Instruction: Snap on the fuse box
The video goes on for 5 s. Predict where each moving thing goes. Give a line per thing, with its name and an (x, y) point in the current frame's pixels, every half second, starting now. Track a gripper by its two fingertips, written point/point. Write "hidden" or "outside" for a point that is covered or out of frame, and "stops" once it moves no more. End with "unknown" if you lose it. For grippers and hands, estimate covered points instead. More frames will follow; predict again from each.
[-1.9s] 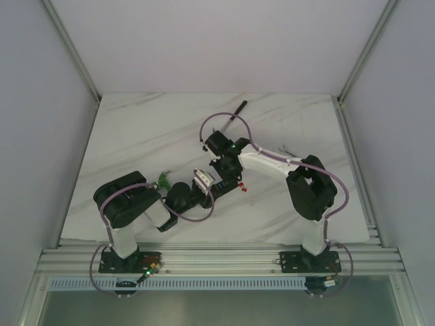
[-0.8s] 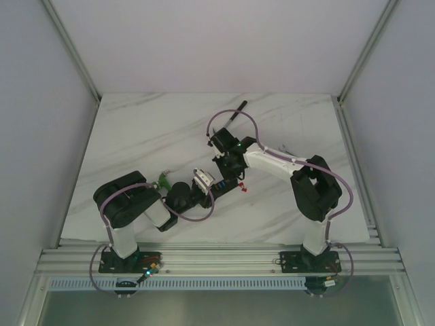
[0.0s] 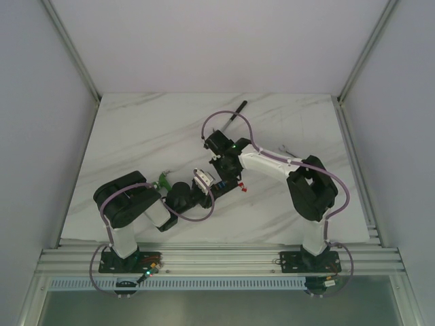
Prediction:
robot's left gripper: (214, 185)/(221, 192) (209, 184)/(217, 193) (199, 175)/(214, 187) (181, 168)/(201, 175) (178, 172)/(198, 178) (181, 173)/(202, 178) (201, 168)/(216, 175) (220, 163)/(229, 169) (229, 163)/(232, 165) stops
robot's right gripper: (227, 184)/(227, 184) (225, 183)/(228, 181) (237, 186)/(248, 181) (237, 188)/(245, 184) (237, 184)/(243, 181) (238, 183)/(242, 181) (233, 164)/(237, 163) (229, 160)/(233, 160) (228, 160)/(233, 160) (229, 159)/(233, 160) (229, 157)/(238, 156)

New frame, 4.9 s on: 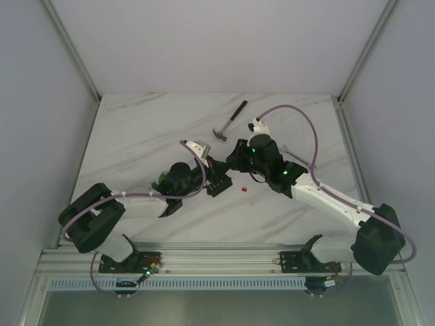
black fuse box: (220, 185) (220, 185) (220, 185) (220, 185) (220, 185) (220, 185) (220, 185) (220, 185) (222, 185) (227, 185) (228, 185)
small red fuse: hidden (227, 166) (228, 173) (227, 175) (227, 175) (230, 170) hidden hidden hidden hidden hidden
robot's left gripper: (231, 164)/(231, 164) (226, 168)/(226, 168) (226, 176)/(226, 176) (227, 179)/(227, 179) (227, 177)/(227, 177) (212, 171)/(219, 181) (200, 177)/(213, 188) (205, 181)/(215, 191) (212, 183)/(219, 191) (218, 182)/(223, 190) (219, 182)/(224, 190)
robot's right gripper: (227, 159)/(235, 159) (229, 161)/(236, 154) (226, 176)/(229, 168) (227, 178)/(228, 174) (227, 178)/(228, 176) (230, 169)/(231, 168) (232, 171)/(232, 170) (229, 170)/(230, 169) (229, 172)/(230, 171) (232, 175)/(233, 174) (233, 177)/(235, 176)

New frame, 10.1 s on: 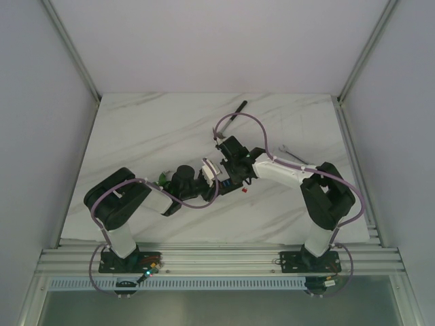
robot's right gripper: (235, 180)/(236, 179) (234, 181)/(237, 179) (234, 181)/(237, 179) (234, 181)/(236, 180) (235, 180)/(236, 179) (236, 179)/(237, 178) (236, 178)/(237, 177) (235, 176)/(236, 176) (236, 176)/(237, 175) (234, 171)/(238, 169) (234, 174)/(237, 173)

